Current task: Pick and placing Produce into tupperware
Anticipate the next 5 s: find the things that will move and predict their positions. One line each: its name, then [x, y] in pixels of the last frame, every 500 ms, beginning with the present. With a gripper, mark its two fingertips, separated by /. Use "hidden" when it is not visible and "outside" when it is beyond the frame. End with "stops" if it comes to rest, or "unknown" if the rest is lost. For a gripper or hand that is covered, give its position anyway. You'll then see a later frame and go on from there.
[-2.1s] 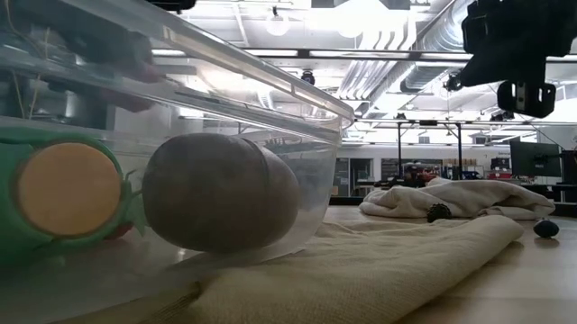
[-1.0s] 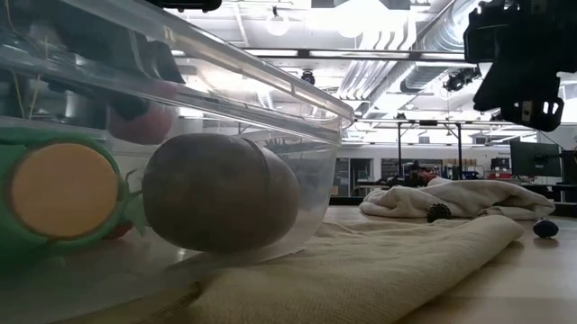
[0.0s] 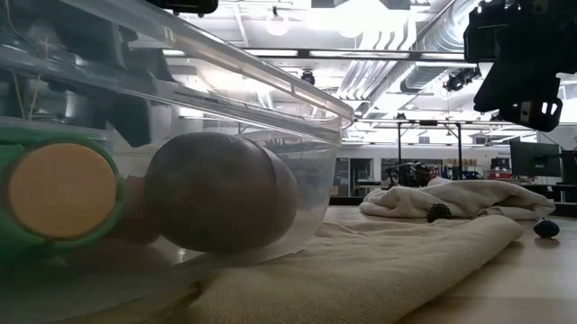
pinkish red round fruit: [133, 210] [133, 211] [127, 224] stops
robot's left gripper: [137, 113]/[102, 57] [174, 2]/outside outside [152, 7]/outside [134, 3]/outside [131, 5]/outside [124, 9]/outside [113, 13]/outside [114, 12]/outside [119, 14]/outside [119, 14]/outside
robot's right gripper: [476, 105]/[476, 109] [453, 35]/[452, 39] outside outside outside outside outside outside outside outside outside

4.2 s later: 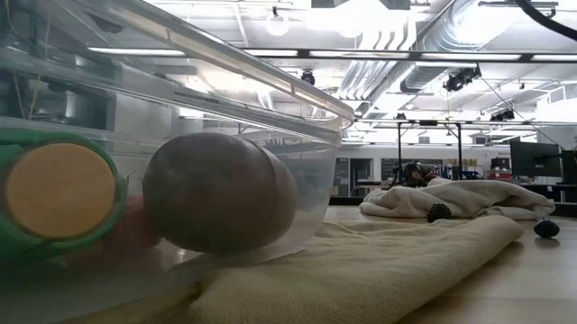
robot's left gripper: [114, 12]/outside [119, 14]/outside [119, 14]/outside [119, 14]/outside [119, 14]/outside [118, 14]/outside [118, 14]/outside [119, 14]/outside [122, 15]/outside [125, 9]/outside outside
robot's right gripper: outside outside outside outside outside outside outside outside outside [508, 75]/[538, 99] [287, 21]/[302, 46]

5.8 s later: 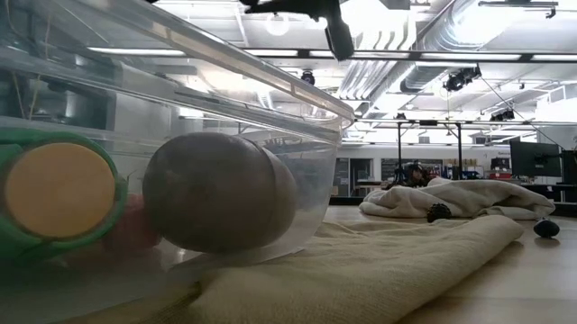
dark green round fruit: [250, 0] hidden hidden hidden hidden hidden hidden hidden hidden hidden [184, 90]
robot's left gripper: outside outside outside outside outside outside outside outside outside [151, 18]/[151, 18] [138, 75]/[137, 75]
robot's right gripper: outside/[244, 8] outside outside outside outside outside outside outside/[267, 3] [365, 69]/[381, 94] [459, 99]/[460, 111] [481, 95]/[477, 107]

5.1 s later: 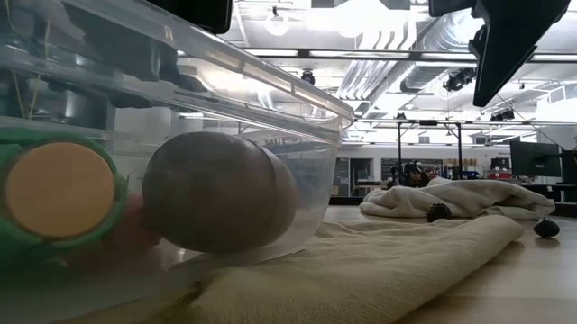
dark green round fruit: [184, 90] [184, 96] [183, 111] [184, 123] hidden hidden hidden hidden hidden hidden hidden
robot's left gripper: [136, 77]/[136, 77] [138, 80]/[138, 80] [137, 96]/[137, 96] [124, 107]/[124, 106] [135, 109]/[128, 87] outside outside outside outside outside outside
robot's right gripper: [483, 94]/[478, 107] [479, 94]/[475, 106] [474, 94]/[471, 105] [471, 93]/[468, 104] [471, 93]/[469, 104] [460, 64]/[463, 82] [513, 4]/[511, 37] [515, 13]/[516, 39] [459, 15]/[461, 30] [503, 72]/[504, 84] outside

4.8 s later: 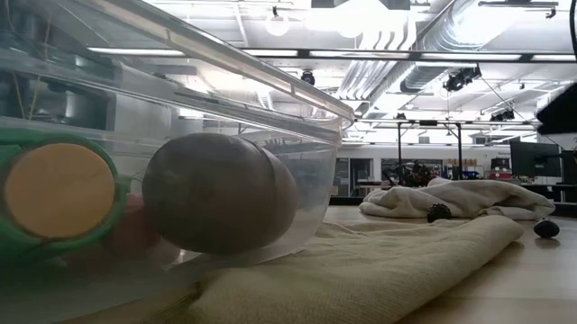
robot's right gripper: [537, 117]/[538, 128] outside outside outside outside outside outside [559, 196]/[563, 202] [556, 203]/[559, 208] [561, 230]/[565, 232] [561, 230]/[563, 231]

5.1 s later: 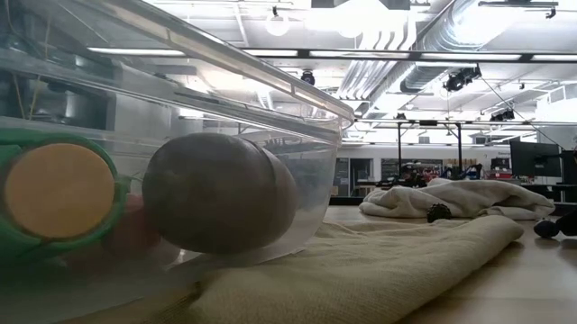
robot's right gripper: [561, 230]/[563, 231] [571, 241]/[571, 239] [568, 239]/[567, 236] [543, 231]/[545, 228] [545, 235]/[547, 232] [546, 236]/[547, 234] [536, 235]/[537, 233] [533, 235]/[535, 234] [532, 234]/[533, 234] [511, 216]/[512, 216] [494, 128]/[495, 130]

